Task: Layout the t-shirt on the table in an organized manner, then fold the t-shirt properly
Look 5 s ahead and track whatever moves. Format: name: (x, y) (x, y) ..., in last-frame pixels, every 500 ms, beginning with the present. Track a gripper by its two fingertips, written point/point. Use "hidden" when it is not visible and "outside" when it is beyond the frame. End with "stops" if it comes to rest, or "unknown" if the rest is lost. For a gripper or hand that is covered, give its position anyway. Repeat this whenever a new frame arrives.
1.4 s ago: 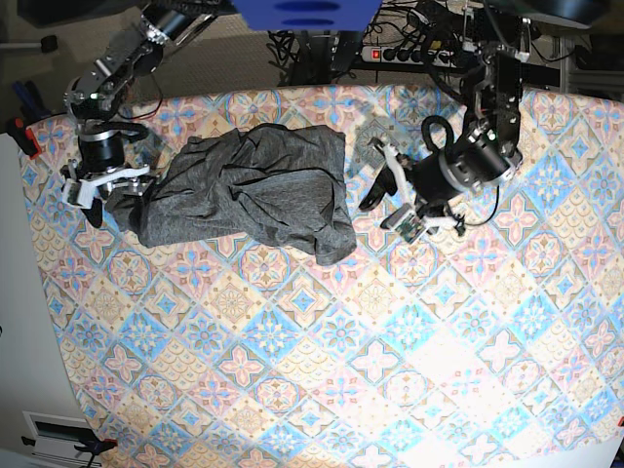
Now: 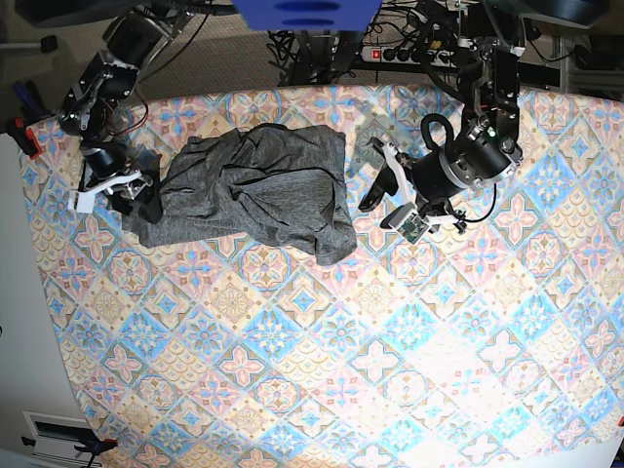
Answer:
grey t-shirt: (250, 188) (249, 188) (248, 188) (248, 188) (232, 193) (193, 206) (216, 203) (224, 202) stops
robot's left gripper: (379, 230)/(361, 215) (379, 230)/(361, 215) (379, 232)/(361, 216) (378, 231)/(361, 216) (407, 234)/(388, 220) (414, 226)/(395, 213) (414, 225)/(395, 212) (413, 225)/(395, 213) (413, 225)/(394, 212) (413, 225)/(394, 212) (414, 222)/(414, 221)
robot's right gripper: (162, 207)/(139, 198) (132, 193)/(112, 179) (198, 186)/(172, 185) (193, 177)/(190, 177) (136, 208)/(133, 207) (126, 234)/(121, 234) (180, 216)/(175, 217) (218, 192)/(214, 195) (218, 187)/(204, 198) (222, 198)/(207, 206) (175, 254)/(175, 254)

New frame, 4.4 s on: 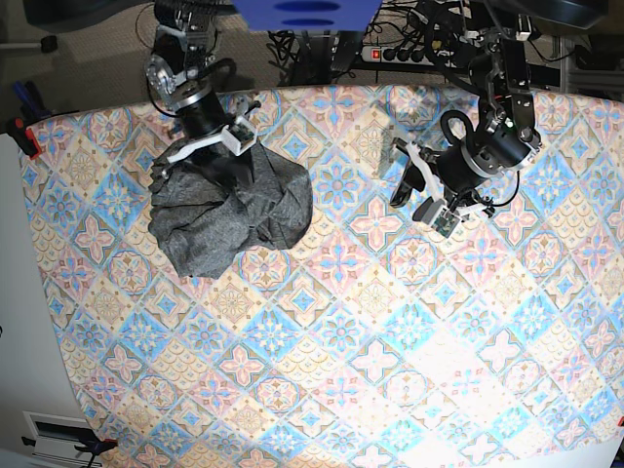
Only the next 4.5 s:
robot's left gripper: (413, 225)/(394, 212) (411, 220)/(409, 218) (429, 199)/(429, 199) (441, 184)/(440, 184) (444, 146)/(444, 146) (411, 70)/(410, 70) (369, 30)/(369, 29) (419, 34)/(419, 34) (436, 46)/(436, 46) (439, 53)/(439, 53)
robot's right gripper: (230, 190)/(217, 199) (168, 272)/(168, 272) (208, 213)/(208, 213) (187, 247)/(187, 247) (174, 192)/(174, 192) (129, 101)/(129, 101) (140, 30)/(140, 30) outside (206, 19)/(206, 19) (208, 26)/(208, 26)

